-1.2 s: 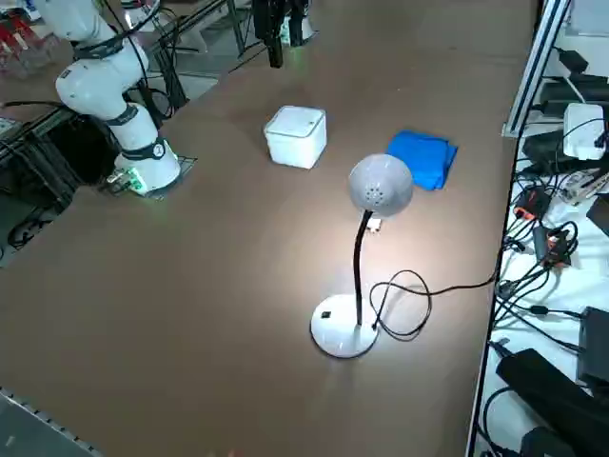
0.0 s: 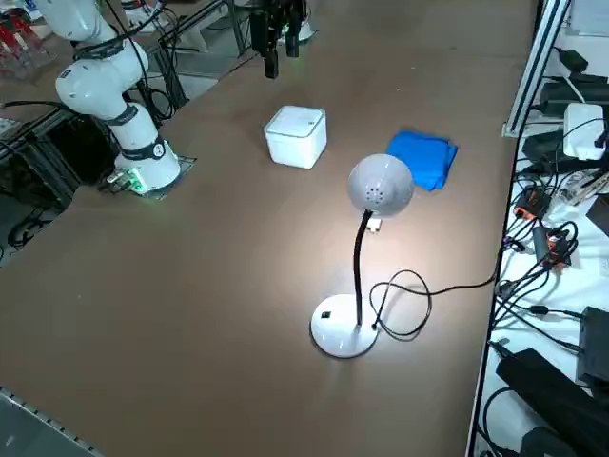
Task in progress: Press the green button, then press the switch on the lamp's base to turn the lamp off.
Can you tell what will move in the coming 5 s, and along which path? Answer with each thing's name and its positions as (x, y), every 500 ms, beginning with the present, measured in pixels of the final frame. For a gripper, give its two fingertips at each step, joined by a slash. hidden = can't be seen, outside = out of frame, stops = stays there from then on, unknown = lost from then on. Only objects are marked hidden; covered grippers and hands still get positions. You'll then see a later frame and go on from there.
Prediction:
gripper: (273, 78)/(295, 58) (293, 93)/(296, 90) (344, 145)/(344, 145) (367, 189)/(367, 189) (374, 197)/(374, 197) (376, 199)/(376, 198) (378, 204)/(378, 204) (379, 204)/(379, 204) (380, 202)/(380, 202) (378, 205)/(379, 204) (378, 207)/(378, 207)

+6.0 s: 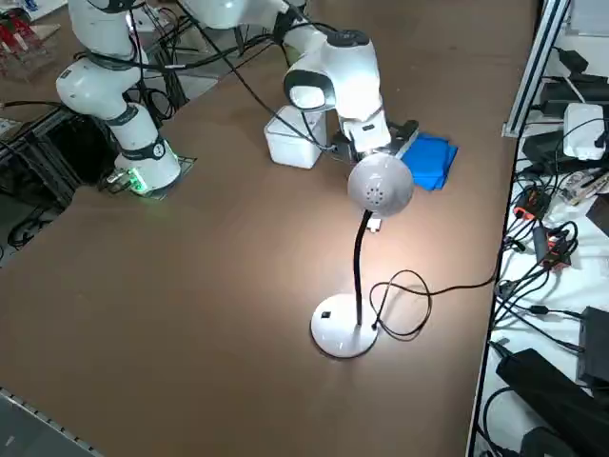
gripper: (379, 201)/(379, 201) (367, 169)/(367, 168) (310, 163)/(311, 162) (264, 222)/(264, 222) (290, 280)/(290, 280) (312, 311)/(312, 310) (321, 306)/(322, 305) (322, 305)/(323, 305) (322, 307)/(322, 306) stops

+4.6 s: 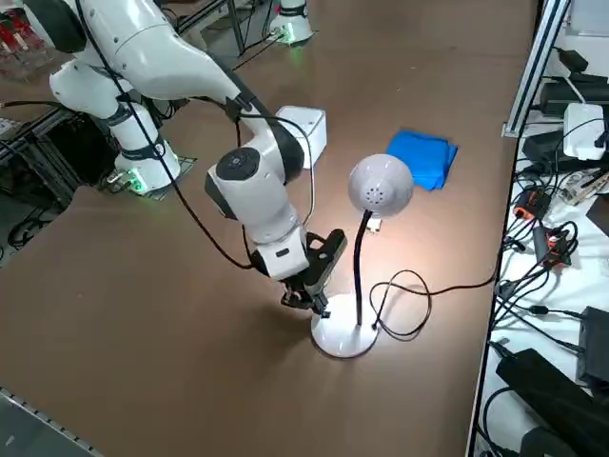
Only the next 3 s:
gripper: (322, 310)/(322, 310) (322, 311)/(322, 311) (320, 312)/(321, 312) (321, 307)/(321, 307) (285, 242)/(286, 241) (270, 157)/(277, 149) (269, 110)/(292, 83)

